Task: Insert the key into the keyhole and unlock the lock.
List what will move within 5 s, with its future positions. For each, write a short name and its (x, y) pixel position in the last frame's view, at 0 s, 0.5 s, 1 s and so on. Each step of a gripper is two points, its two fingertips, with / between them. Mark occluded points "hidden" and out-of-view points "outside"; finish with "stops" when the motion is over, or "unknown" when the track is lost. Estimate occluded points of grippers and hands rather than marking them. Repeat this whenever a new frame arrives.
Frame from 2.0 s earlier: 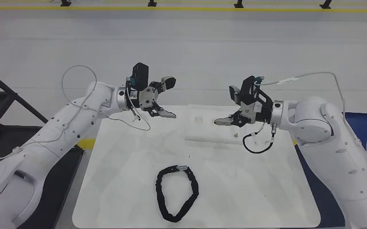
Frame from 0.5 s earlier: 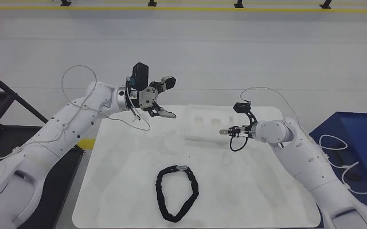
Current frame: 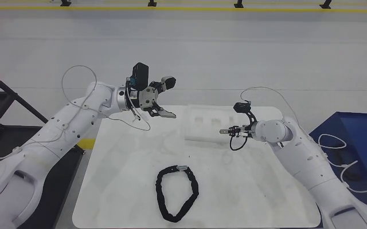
small silver key: hidden hidden (236, 135) (236, 134) (235, 132) (233, 127) (229, 120) (236, 113) (238, 111) stops
robot's left gripper: (175, 78)/(176, 117) (175, 78)/(176, 117) (175, 78)/(176, 117) (175, 78)/(176, 117) (175, 78)/(176, 117) (175, 78)/(176, 117) (175, 78)/(176, 117) (175, 78)/(176, 117) (176, 80)/(177, 119) (176, 117)/(175, 153) (178, 143)/(173, 176)
robot's right gripper: (219, 132)/(241, 132) (218, 136)/(243, 134) (222, 136)/(242, 136) (230, 137)/(237, 137) (235, 136)/(235, 136) (232, 131)/(232, 131) (224, 124)/(225, 124) (239, 113)/(239, 113) stops

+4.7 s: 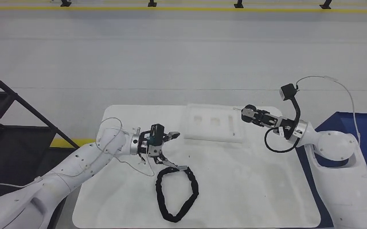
small silver key: (239, 109) (239, 109) (239, 109) (239, 109) (239, 109) (239, 109) (235, 115) (226, 127) (221, 134) (219, 139) (218, 143)
black chain lock: (177, 193) (177, 193) (177, 193) (177, 193) (177, 193) (177, 192) (178, 184) (187, 164) (197, 151) (200, 151) (201, 152)
robot's left gripper: (179, 132)/(176, 168) (180, 147)/(174, 179) (180, 146)/(175, 177) (180, 146)/(178, 178) (180, 154)/(179, 183) (182, 162)/(182, 175) (187, 160)/(187, 161) (197, 142)/(197, 143) (207, 135)/(207, 136) (208, 138)/(208, 139) (211, 141)/(211, 142)
robot's right gripper: (241, 111)/(241, 111) (241, 111)/(241, 111) (241, 111)/(241, 111) (241, 111)/(241, 111) (241, 111)/(241, 111) (241, 111)/(241, 111) (241, 111)/(241, 111) (225, 133)/(225, 133) (222, 134)/(222, 134) (219, 140)/(219, 140) (218, 144)/(218, 144)

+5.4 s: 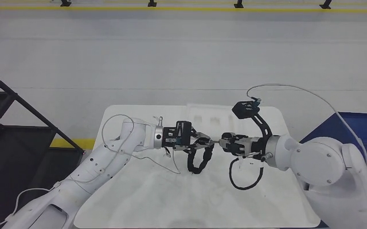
small silver key: (218, 142) (218, 140) (218, 140) (218, 141) (215, 147) (215, 149) (215, 150) (215, 150) (214, 152) (213, 147) (212, 138)
robot's left gripper: (211, 141)/(211, 142) (211, 140)/(211, 141) (210, 139)/(210, 140) (210, 139)/(210, 140) (210, 142)/(210, 143) (211, 145)/(210, 146) (210, 145)/(210, 146) (211, 147)/(211, 148) (212, 149)/(212, 150) (211, 149)/(211, 150) (204, 139)/(204, 140)
robot's right gripper: (218, 142)/(219, 142) (218, 140)/(219, 140) (216, 142)/(216, 142) (216, 143)/(216, 143) (213, 151)/(213, 151) (213, 152)/(214, 152) (213, 154)/(213, 153) (213, 154)/(214, 154) (213, 154)/(213, 154) (206, 152)/(219, 151) (201, 155)/(224, 138)

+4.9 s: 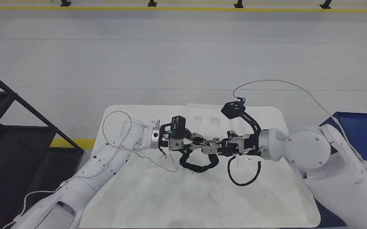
small silver key: (212, 141) (210, 125) (212, 131) (211, 133) (211, 136) (212, 141) (212, 144) (212, 144) (213, 151) (214, 163) (216, 176)
black chain lock: (199, 156) (197, 150) (198, 152) (198, 153) (199, 154) (200, 156) (200, 158) (201, 160) (202, 165) (200, 171) (199, 177)
robot's left gripper: (205, 142)/(205, 143) (203, 132)/(203, 132) (204, 137)/(204, 138) (205, 138)/(205, 139) (206, 141)/(206, 141) (207, 144)/(207, 145) (207, 146)/(207, 147) (208, 148)/(208, 149) (207, 148)/(207, 149) (200, 162)/(200, 163) (206, 173)/(205, 183)
robot's right gripper: (202, 152)/(225, 140) (204, 160)/(222, 137) (203, 162)/(218, 126) (197, 169)/(209, 131) (208, 163)/(220, 125) (214, 158)/(220, 126) (212, 151)/(215, 134) (212, 142)/(212, 141) (213, 142)/(213, 140) (215, 149)/(235, 119) (219, 147)/(239, 118)

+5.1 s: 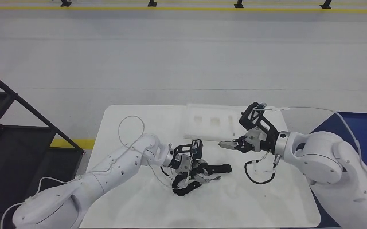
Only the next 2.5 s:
robot's left gripper: (206, 165)/(205, 183) (195, 104)/(198, 138) (188, 74)/(192, 110) (187, 69)/(191, 103) stops
robot's right gripper: (219, 147)/(239, 118) (216, 146)/(231, 115) (223, 115)/(235, 84) (227, 102)/(239, 72) stops

